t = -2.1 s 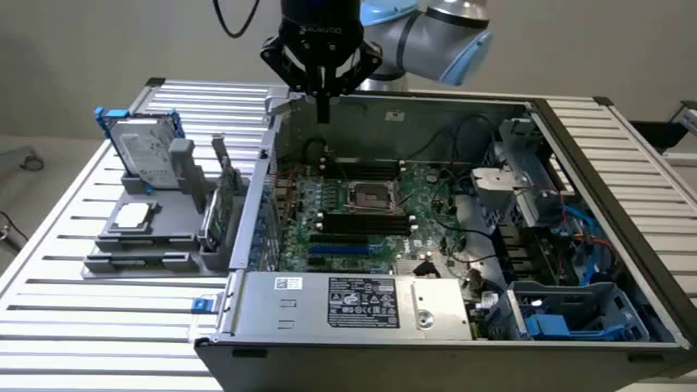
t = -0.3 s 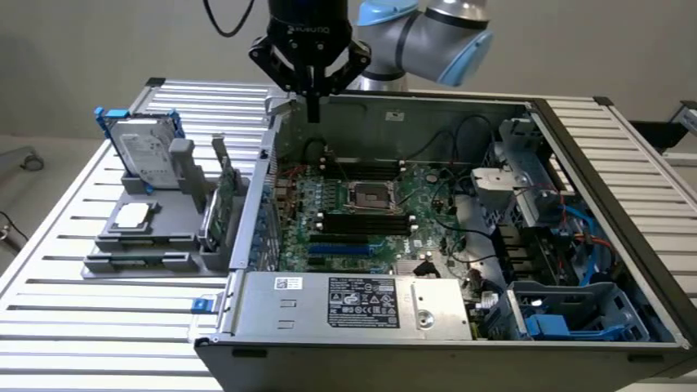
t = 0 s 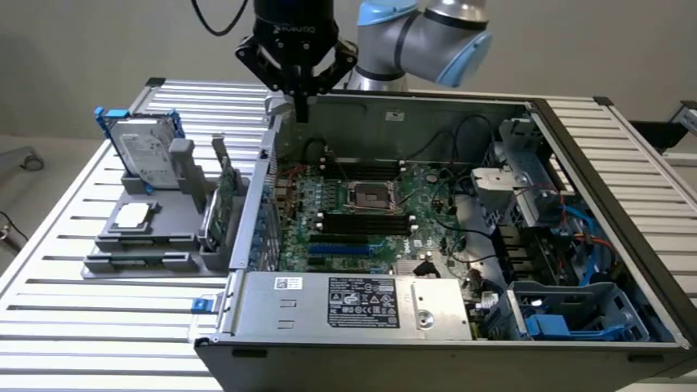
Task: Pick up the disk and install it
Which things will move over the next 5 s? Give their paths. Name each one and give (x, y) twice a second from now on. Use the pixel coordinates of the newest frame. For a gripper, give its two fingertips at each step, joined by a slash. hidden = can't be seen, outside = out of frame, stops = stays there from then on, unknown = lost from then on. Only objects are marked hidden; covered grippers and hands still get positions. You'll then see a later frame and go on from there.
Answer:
gripper: (305, 119)/(304, 119) (286, 119)/(285, 119) (266, 119)/(266, 119) (249, 118)/(249, 118) (234, 118)/(233, 118) (218, 117)/(218, 117) (204, 117)/(203, 117) (191, 115)/(191, 115) (180, 110)/(180, 110) (176, 107)/(175, 107) (171, 106)/(170, 106)

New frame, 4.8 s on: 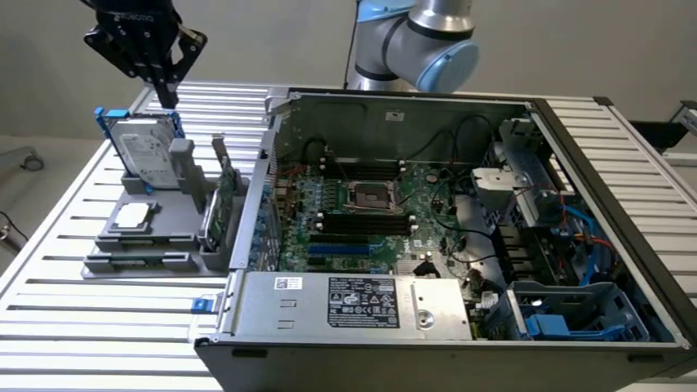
gripper: (173, 107)/(172, 107) (165, 105)/(164, 105) (152, 102)/(151, 101) (139, 99)/(139, 98) (129, 96)/(128, 96) (121, 94)/(120, 94) (115, 92)/(115, 92) stops

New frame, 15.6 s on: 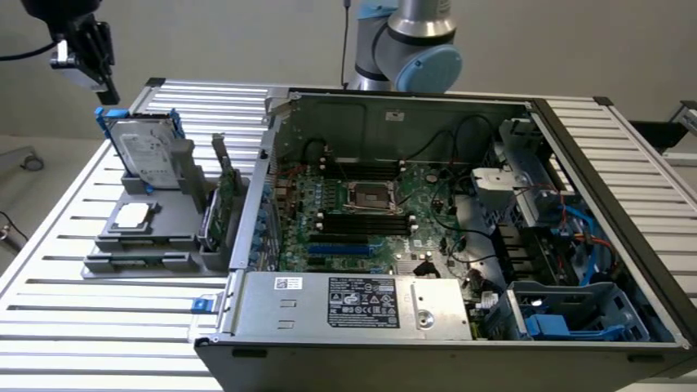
gripper: (113, 104)/(113, 104) (112, 104)/(112, 105) (114, 99)/(109, 109) (115, 95)/(107, 112) (117, 97)/(108, 116) (120, 102)/(111, 121) (122, 106)/(113, 125) (125, 111)/(116, 130) (126, 116)/(118, 135) (128, 120)/(120, 140) (129, 125)/(122, 144)

